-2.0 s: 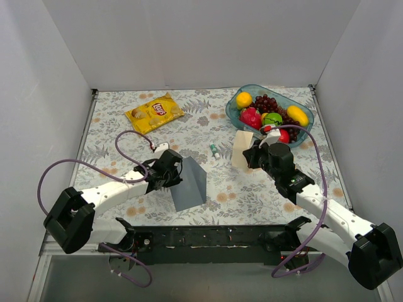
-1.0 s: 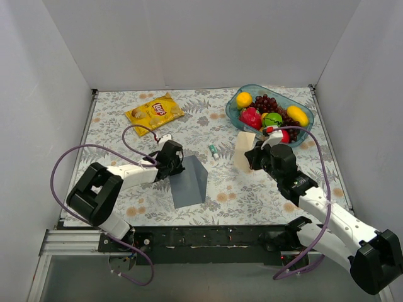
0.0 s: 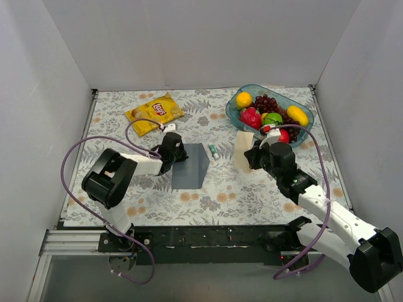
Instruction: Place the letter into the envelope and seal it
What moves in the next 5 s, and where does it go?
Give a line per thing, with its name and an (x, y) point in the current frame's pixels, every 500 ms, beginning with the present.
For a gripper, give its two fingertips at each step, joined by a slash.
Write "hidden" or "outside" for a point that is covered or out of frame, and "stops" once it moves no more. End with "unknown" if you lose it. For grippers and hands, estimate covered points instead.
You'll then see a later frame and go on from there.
cream folded letter: (244, 151) (225, 143) (208, 150) (203, 158) (205, 162) (206, 163) (205, 164) (206, 164) (207, 163) (208, 161) (209, 161)
robot's left gripper: (184, 153)/(185, 153) (179, 150)/(185, 148) (173, 159)/(180, 157) (171, 162)/(177, 160) (172, 165)/(178, 164) (173, 165)/(178, 163) (174, 166)/(177, 165) stops
robot's right gripper: (245, 152)/(245, 152) (231, 144)/(231, 144) (209, 149)/(209, 149) (206, 157)/(206, 157) (208, 161)/(208, 161) (210, 162)/(210, 162) (210, 163)/(210, 163) (211, 163)/(211, 163) (213, 162)/(213, 162) stops

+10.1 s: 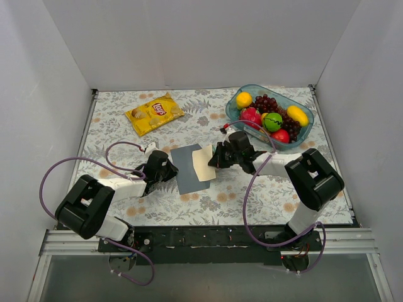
cream folded letter: (203, 164) (203, 166) (203, 169) (203, 170) stops
robot's left gripper: (176, 171)/(177, 170) (176, 171)/(177, 170) (176, 170)/(178, 169) (175, 170)/(178, 168) (169, 173)/(176, 170) (166, 174)/(176, 169) (166, 173)/(178, 166) (168, 170)/(180, 163) (170, 169)/(181, 162) stops
robot's right gripper: (209, 163)/(209, 163) (208, 166)/(208, 166) (206, 168)/(206, 168) (205, 170)/(205, 170) stops

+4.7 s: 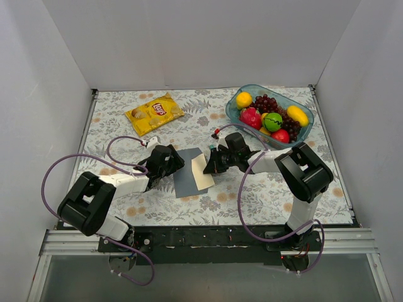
cream folded letter: (201, 172) (201, 172) (198, 169) (196, 169) (195, 169) (196, 169) (196, 169) (196, 169) (196, 169) (194, 170) (193, 171)

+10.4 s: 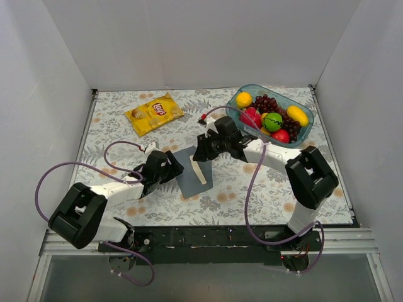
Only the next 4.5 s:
green and white glue stick: (214, 152) (214, 152) (214, 152) (214, 152) (214, 152) (214, 152) (215, 150) (217, 147) (219, 144) (220, 142)
robot's left gripper: (170, 174)/(182, 167) (166, 175)/(182, 167) (165, 176)/(182, 167) (165, 176)/(182, 167) (165, 176)/(182, 167) (165, 176)/(182, 167) (165, 176)/(182, 167) (164, 176)/(182, 167) (164, 172)/(183, 163) (178, 146)/(196, 144)
robot's right gripper: (193, 159)/(197, 157) (211, 137)/(218, 135) (211, 148)/(218, 145) (209, 149)/(216, 147) (208, 150)/(214, 147) (209, 151)/(215, 148) (209, 151)/(214, 149) (212, 150)/(212, 150) (220, 146)/(221, 146) (216, 144)/(217, 143)

